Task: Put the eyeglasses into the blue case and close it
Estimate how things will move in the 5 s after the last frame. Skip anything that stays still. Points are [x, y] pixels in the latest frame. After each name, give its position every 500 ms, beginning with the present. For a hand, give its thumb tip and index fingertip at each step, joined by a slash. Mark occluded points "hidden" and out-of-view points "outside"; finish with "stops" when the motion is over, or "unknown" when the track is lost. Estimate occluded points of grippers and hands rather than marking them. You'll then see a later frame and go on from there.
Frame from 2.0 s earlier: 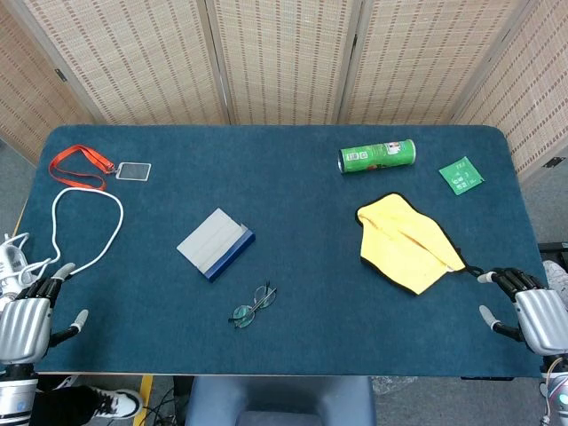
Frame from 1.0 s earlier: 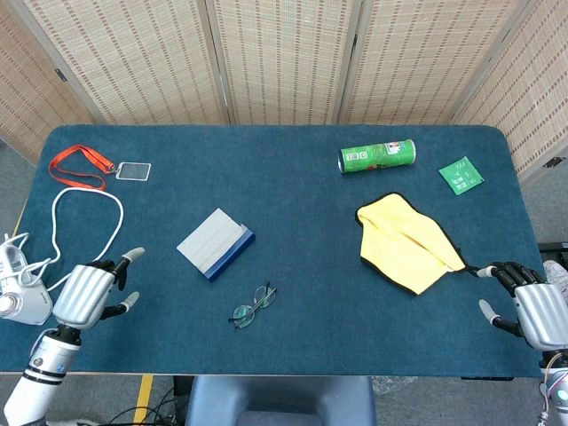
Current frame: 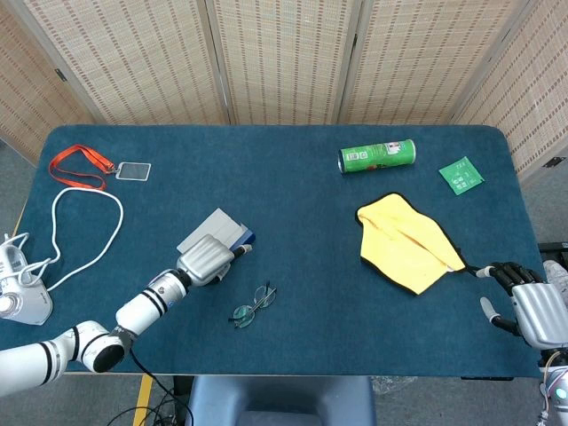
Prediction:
blue glasses case: [216, 245] [216, 245] [191, 241] [170, 244] [170, 244] [192, 255] [200, 249] stops
left robot hand: [227, 267]/[250, 248] [230, 272]/[251, 251] [210, 250]/[221, 232] [172, 246]/[178, 228] [166, 269]/[174, 254] [204, 270]/[213, 254] [194, 251]/[205, 231] [202, 281]/[218, 245] [233, 308]/[251, 289] [239, 325]/[255, 311] [228, 323]/[241, 314]
right robot hand: [482, 298]/[477, 273] [485, 299]/[481, 274] [485, 300]/[480, 274] [484, 300]/[479, 275] [482, 300]/[477, 275] [489, 301]/[485, 277] [494, 302]/[490, 277] [484, 300]/[479, 275] [489, 303]/[485, 278] stops

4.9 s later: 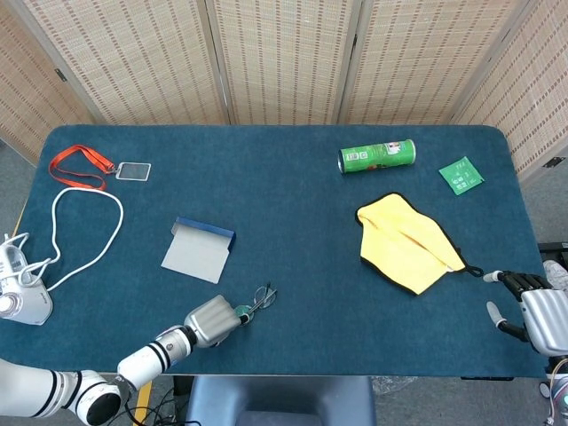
thin-framed eyeglasses: [253, 305] [226, 294] [224, 294] [222, 294] [223, 298] [225, 304] [225, 304] [225, 304] [225, 303] [219, 291] [209, 270]
left robot hand: [233, 327]/[248, 318] [205, 310]/[216, 301] [200, 303]/[213, 285] [203, 299]/[218, 276] [215, 308]/[229, 283] [216, 314]/[230, 290] [216, 306]/[228, 284] [219, 305]/[230, 286] [220, 302]/[230, 285] [213, 289]/[221, 272] [202, 268]/[211, 250]

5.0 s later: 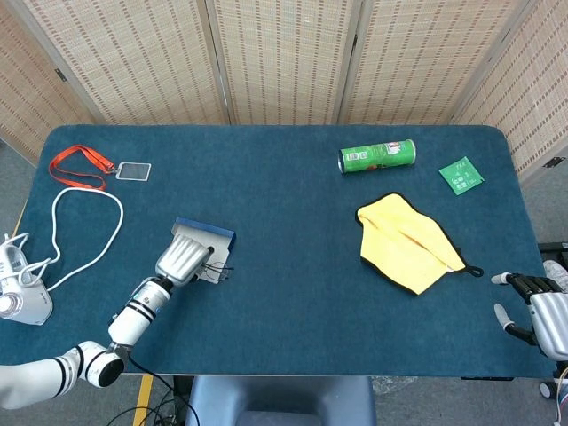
thin-framed eyeglasses: [209, 270] [203, 256] [200, 252] [197, 248] [196, 248] [198, 245] [198, 243] [199, 242] [198, 237] stops
left robot hand: [202, 268]/[211, 250] [196, 257]/[208, 237] [190, 257]/[204, 228] [188, 255]/[203, 216] [188, 254]/[205, 212] [190, 250]/[207, 203] [191, 244]/[207, 198] [203, 250]/[221, 203] [201, 241]/[216, 196] [200, 240]/[213, 194] [201, 248]/[217, 204]

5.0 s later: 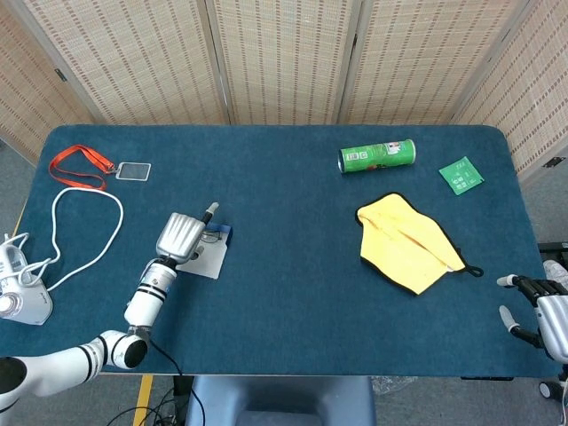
blue glasses case: [197, 246] [197, 246] [197, 246] [197, 246] [197, 245] [193, 238] [190, 226] [187, 214] [186, 214] [189, 213] [188, 230]
thin-framed eyeglasses: [198, 233] [198, 233] [198, 233] [198, 233] [197, 232] [194, 225] [190, 214] [186, 209] [186, 209] [188, 206] [186, 224]
left robot hand: [201, 248]/[217, 204] [209, 274]/[227, 232] [212, 279]/[232, 238] [212, 279]/[232, 238] [213, 278]/[231, 236] [209, 270]/[225, 226] [204, 255]/[214, 214] [194, 235]/[197, 203] [186, 233]/[187, 206] [191, 234]/[193, 213] [183, 254]/[187, 232]

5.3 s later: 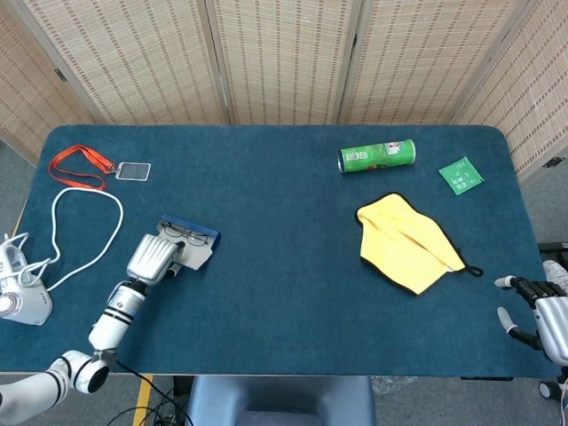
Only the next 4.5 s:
blue glasses case: [187, 241] [175, 255] [173, 245] [171, 237] [169, 234] [168, 235] [168, 236] [171, 238] [173, 239] [176, 241]
thin-framed eyeglasses: [186, 235] [172, 251] hidden hidden hidden hidden hidden hidden hidden hidden
left robot hand: [178, 265]/[183, 244] [164, 275]/[170, 254] [170, 255]/[178, 234] [174, 238]/[184, 215] [175, 234]/[184, 206] [175, 235]/[185, 204] [174, 237]/[178, 217] [145, 256]/[144, 226] [117, 276]/[111, 234] [94, 291]/[83, 241]
right robot hand: [500, 308]/[496, 283] [493, 307]/[489, 282] [496, 309]/[491, 283] [498, 310]/[494, 284] [498, 310]/[494, 284] [498, 309]/[494, 284] [500, 309]/[495, 284] [494, 308]/[489, 283] [488, 308]/[483, 282] [484, 307]/[478, 281]

